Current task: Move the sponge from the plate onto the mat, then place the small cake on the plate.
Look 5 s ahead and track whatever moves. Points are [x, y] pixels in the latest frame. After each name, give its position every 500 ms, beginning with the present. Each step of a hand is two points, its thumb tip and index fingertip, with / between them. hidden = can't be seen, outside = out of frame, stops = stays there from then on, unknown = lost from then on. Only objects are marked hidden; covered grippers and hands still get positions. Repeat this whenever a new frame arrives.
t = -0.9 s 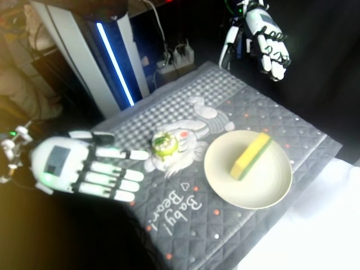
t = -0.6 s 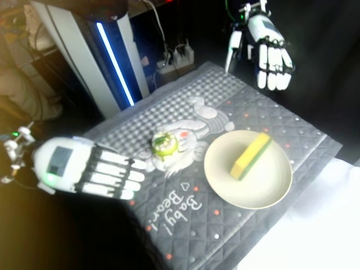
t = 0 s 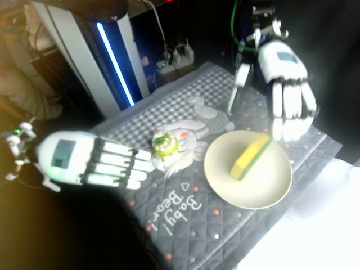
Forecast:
yellow and green sponge: [251, 156] [250, 155] [240, 128] [225, 96] [215, 96] [214, 103] stops
left robot hand: [123, 146]/[151, 156] [127, 142]/[156, 145] [129, 141]/[159, 141] [130, 142]/[160, 142] [133, 142]/[161, 146] [142, 138]/[172, 139] [152, 128]/[190, 120] [155, 134]/[185, 127] [156, 142]/[178, 135] [155, 140]/[186, 133] [155, 141]/[188, 134]
right robot hand: [229, 113]/[277, 140] [236, 141]/[266, 163] [234, 122]/[251, 145] [221, 89]/[231, 111] [207, 88]/[219, 110] [201, 85]/[230, 103] [205, 73]/[254, 80] [213, 75]/[261, 79] [216, 76]/[261, 81] stops

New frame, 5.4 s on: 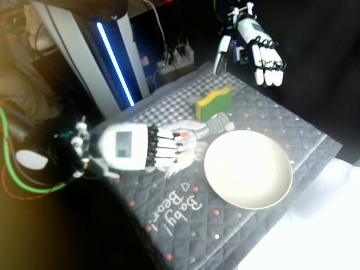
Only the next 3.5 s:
small green and white cake: [167, 149] hidden [220, 178] [226, 178] [232, 178] [238, 178] stops
left robot hand: [156, 144]/[181, 138] [173, 143]/[195, 136] [208, 165]/[236, 151] [207, 161]/[239, 148] [202, 153]/[236, 142] [192, 146]/[227, 138] [134, 140]/[153, 149] [105, 137]/[116, 155]
right robot hand: [215, 75]/[259, 84] [216, 77]/[260, 86] [215, 79]/[256, 90] [215, 76]/[257, 87] [215, 73]/[258, 84] [215, 68]/[261, 77] [222, 48]/[276, 46] [225, 38]/[283, 31]

